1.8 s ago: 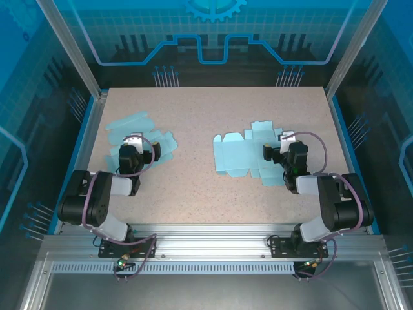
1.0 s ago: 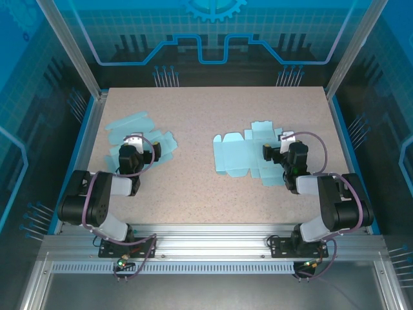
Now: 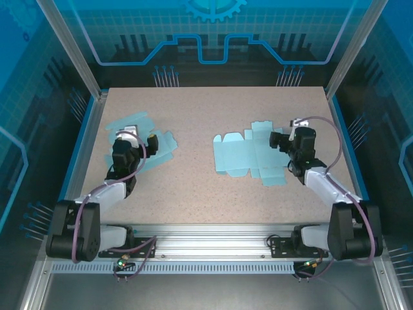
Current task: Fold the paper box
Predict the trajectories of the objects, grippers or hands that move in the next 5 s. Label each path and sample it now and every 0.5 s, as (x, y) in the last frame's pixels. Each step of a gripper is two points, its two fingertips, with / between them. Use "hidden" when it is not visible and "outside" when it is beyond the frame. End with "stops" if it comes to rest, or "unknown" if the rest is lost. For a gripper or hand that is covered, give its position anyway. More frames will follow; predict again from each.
light blue paper box blank: (250, 154) (250, 154) (250, 154) (250, 156) (245, 145) (233, 136) (219, 136) (212, 138) (213, 138) (218, 141) (223, 144)
robot's left gripper: (129, 137)/(152, 135) (160, 129)/(181, 130) (167, 131)/(186, 131) (166, 129)/(186, 130) (169, 115)/(190, 119) (186, 96)/(201, 110) (203, 84)/(211, 106) (206, 95)/(208, 113) (203, 102)/(204, 113) (197, 107)/(198, 110) (202, 121)/(202, 121)
robot's right gripper: (276, 134)/(299, 136) (286, 160)/(301, 173) (282, 165)/(291, 175) (283, 161)/(287, 166) (281, 144)/(281, 144) (261, 126)/(262, 126) (245, 119)/(245, 119) (239, 118)/(239, 117) (237, 118)/(237, 117) (237, 118)/(237, 118) (239, 121)/(245, 118)

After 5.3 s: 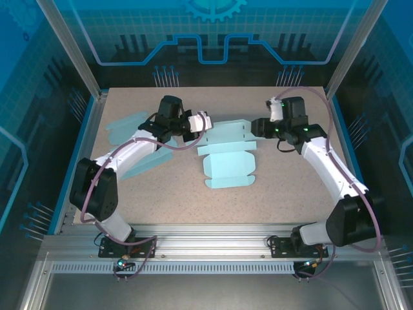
light blue paper box blank: (228, 149) (233, 157) (237, 161) (239, 158) (240, 157) stops
robot's left gripper: (207, 125)/(207, 126) (215, 136)/(215, 136) (218, 143)/(218, 143) (220, 133)/(220, 134) stops
robot's right gripper: (253, 126)/(263, 126) (273, 138)/(284, 143) (270, 141)/(280, 146) (261, 127)/(271, 133) (251, 127)/(262, 133) (244, 131)/(250, 135) (245, 134)/(252, 138) (268, 143)/(276, 148) (263, 152)/(269, 156) (259, 146)/(265, 150) (255, 141)/(259, 145)

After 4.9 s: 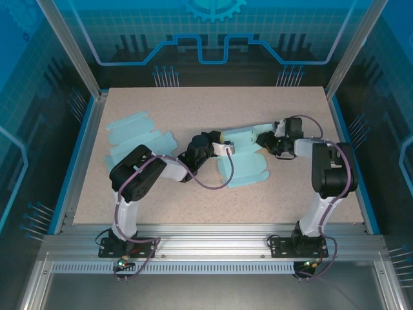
robot's right gripper: (256, 141)/(260, 145) (248, 143)/(252, 146) (251, 143)/(256, 146) (277, 134)/(284, 138) (283, 122)/(288, 127) (271, 126)/(276, 130) (266, 136)/(271, 139) (262, 142)/(267, 145) (256, 143)/(263, 145) (253, 140)/(260, 142) (249, 148)/(256, 149)

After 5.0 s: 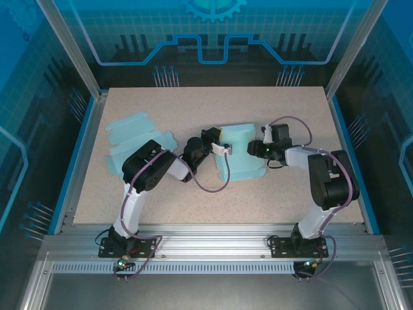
light blue paper box blank: (239, 152) (239, 152) (240, 152) (240, 152) (240, 153) (241, 155) (241, 156) (240, 159) (238, 165) (235, 164) (232, 162)
robot's left gripper: (221, 130)/(221, 130) (221, 130)/(221, 130) (221, 130)/(221, 130) (222, 130)/(222, 131) (222, 131)/(222, 131) (224, 132)/(225, 133) (221, 126)/(224, 131) (195, 113)/(218, 126) (183, 128)/(204, 128) (192, 139)/(211, 137) (200, 142)/(219, 141)
robot's right gripper: (249, 148)/(256, 149) (249, 143)/(257, 145) (248, 140)/(257, 141) (250, 137)/(257, 138) (251, 138)/(255, 139) (257, 141)/(259, 141) (262, 145)/(263, 146) (266, 150)/(267, 150) (260, 156)/(262, 156) (257, 155)/(259, 155) (255, 154)/(256, 154)

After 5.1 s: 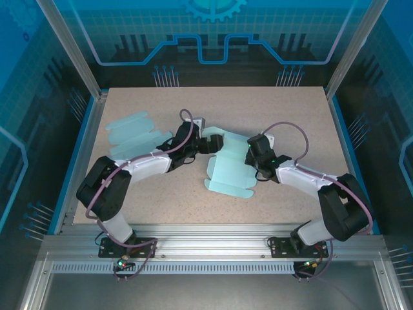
light blue paper box blank: (231, 161) (230, 162) (229, 163) (229, 163) (228, 163) (228, 163) (228, 165) (226, 165) stops
robot's left gripper: (201, 141)/(220, 140) (198, 142)/(218, 141) (184, 154)/(204, 152) (198, 160)/(214, 158) (213, 150)/(223, 150) (216, 151)/(226, 152) (197, 145)/(211, 151) (162, 132)/(179, 131) (171, 136)/(188, 136) (189, 139)/(204, 144) (200, 148)/(211, 155)
robot's right gripper: (254, 154)/(256, 154) (253, 154)/(254, 155) (252, 155)/(253, 155) (251, 155)/(253, 155) (250, 154)/(252, 155) (250, 154)/(251, 155) (250, 156)/(251, 157) (248, 157)/(249, 157) (246, 155)/(247, 156) stops

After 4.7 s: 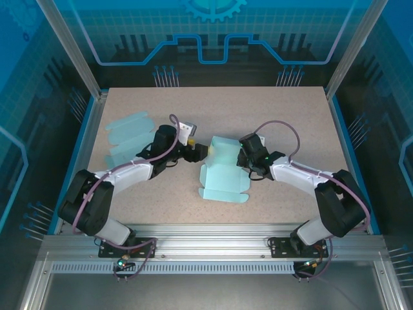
light blue paper box blank: (225, 168) (223, 166) (221, 164) (219, 162) (215, 159) (211, 157) (206, 158) (203, 161) (202, 164) stops
robot's left gripper: (194, 142)/(208, 148) (202, 149)/(212, 156) (206, 147)/(214, 154) (205, 140)/(209, 143) (205, 140)/(206, 141) (200, 135)/(201, 135) (193, 131)/(195, 132) (193, 136)/(200, 138) (189, 137)/(204, 141) (183, 136)/(203, 143) (180, 145)/(196, 150)
robot's right gripper: (244, 157)/(246, 157) (245, 158)/(246, 158) (242, 157)/(244, 157) (240, 153)/(241, 154) (238, 155)/(239, 155) (233, 152)/(234, 153) (227, 150)/(228, 150) (226, 154)/(227, 154) (223, 154)/(224, 154) stops

